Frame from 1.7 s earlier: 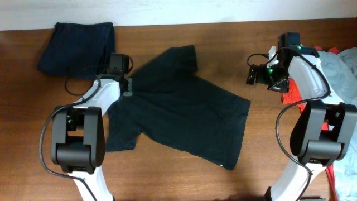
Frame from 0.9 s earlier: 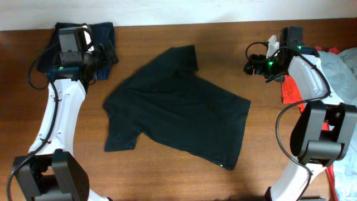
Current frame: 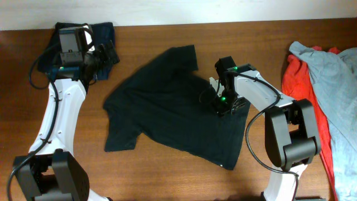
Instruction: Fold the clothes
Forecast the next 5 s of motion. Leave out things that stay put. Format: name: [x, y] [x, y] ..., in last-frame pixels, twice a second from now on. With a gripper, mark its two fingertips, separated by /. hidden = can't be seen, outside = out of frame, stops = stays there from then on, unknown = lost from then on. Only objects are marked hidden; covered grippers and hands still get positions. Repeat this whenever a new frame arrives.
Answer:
dark green t-shirt: [177, 109] [177, 109] [177, 109] [177, 108] [178, 108] [179, 107] [182, 106] [182, 106] [189, 106] [199, 108] [200, 108]
robot's left gripper: [86, 60]/[112, 51] [86, 60]/[112, 51] [86, 60]/[112, 51] [86, 60]/[112, 51] [86, 60]/[112, 51] [86, 60]/[112, 51] [86, 60]/[112, 51] [86, 60]/[112, 51] [86, 60]/[112, 51] [86, 60]/[112, 51] [94, 47]/[116, 40]
robot's right gripper: [218, 114]/[230, 108] [219, 117]/[228, 113] [223, 117]/[225, 116] [223, 110]/[226, 109] [228, 108]/[228, 108] [245, 82]/[245, 82] [249, 63]/[251, 63] [243, 83]/[243, 83] [251, 92]/[251, 92] [269, 92]/[269, 92] [258, 63]/[283, 67]

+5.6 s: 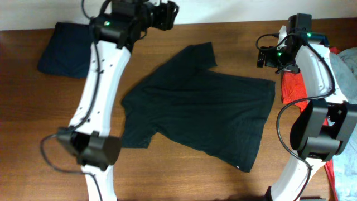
dark green t-shirt: [200, 108] [200, 108] [200, 108] [199, 107] [195, 98] [195, 98] [195, 98] [195, 98] [195, 98] [195, 98] [194, 95]
robot's left gripper: [157, 5]/[175, 9] [172, 42]/[176, 43] [187, 53]/[187, 53] [182, 58]/[182, 58] [156, 49]/[157, 49] [128, 24]/[146, 26] [141, 36]/[145, 36] [177, 31]/[179, 32] [173, 42]/[174, 42] [173, 49]/[174, 49] [173, 39]/[184, 40]

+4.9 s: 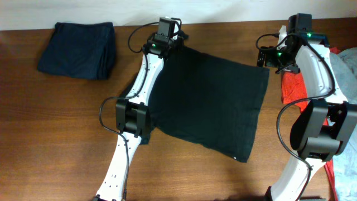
robot's left gripper: [174, 41]/[179, 42] [134, 20]/[159, 19] [74, 27]/[109, 22] [65, 75]/[102, 69] [104, 117]/[130, 110] [105, 111]/[131, 103] [105, 110]/[130, 102] [108, 129]/[132, 121] [115, 139]/[131, 133] [121, 136]/[123, 136] [116, 138]/[116, 138]
robot's right gripper: [258, 63]/[282, 67] [258, 63]/[282, 67] [256, 57]/[280, 61] [261, 78]/[282, 83] [239, 135]/[256, 141] [234, 155]/[248, 163] [237, 150]/[245, 155] [242, 153]/[242, 153] [242, 153]/[242, 153] [242, 153]/[242, 153] [248, 150]/[248, 150]

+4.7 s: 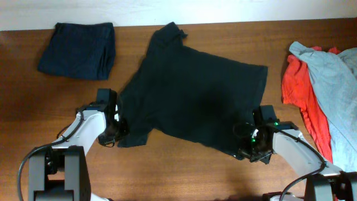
dark green t-shirt: [193, 95] [190, 98] [192, 93] [194, 84] stops
robot's left gripper: [120, 139]/[120, 139] [115, 142]/[115, 142] [117, 116]/[117, 116] [121, 88]/[121, 88] [135, 75]/[135, 75] [140, 69]/[140, 69] [141, 68]/[143, 68] [131, 54]/[146, 55] [135, 95]/[135, 95] [141, 93]/[141, 93] [133, 84]/[133, 84]
robot's right gripper: [244, 155]/[244, 155] [250, 152]/[250, 152] [256, 137]/[256, 137] [262, 124]/[262, 124] [263, 120]/[263, 120] [263, 112]/[263, 112] [262, 107]/[263, 108] [255, 93]/[272, 98] [245, 102]/[245, 102] [232, 108]/[232, 108] [236, 94]/[237, 94]

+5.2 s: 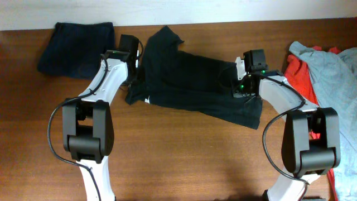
robot's left gripper: [133, 81]/[133, 81] [148, 81]/[148, 81] [154, 81]/[160, 84] [153, 79]/[158, 84] [149, 82]/[154, 88] [151, 87]/[153, 90] [153, 73]/[154, 73] [151, 71]/[155, 76] [152, 73]/[154, 75] [151, 72]/[155, 77] [148, 75]/[152, 80]
robot's right gripper: [236, 88]/[238, 87] [231, 87]/[235, 86] [228, 88]/[239, 87] [229, 90]/[240, 88] stops

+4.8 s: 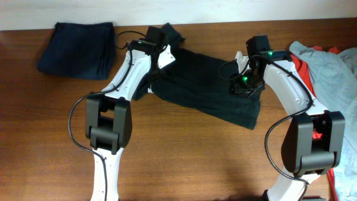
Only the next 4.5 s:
robot's left gripper: [148, 72]/[153, 77] [151, 78]/[151, 79] [153, 64]/[153, 64] [156, 53]/[163, 60] [114, 75]/[128, 74] [127, 98]/[144, 94] [124, 99]/[141, 97] [123, 100]/[139, 98] [121, 94]/[130, 94] [117, 86]/[124, 87]

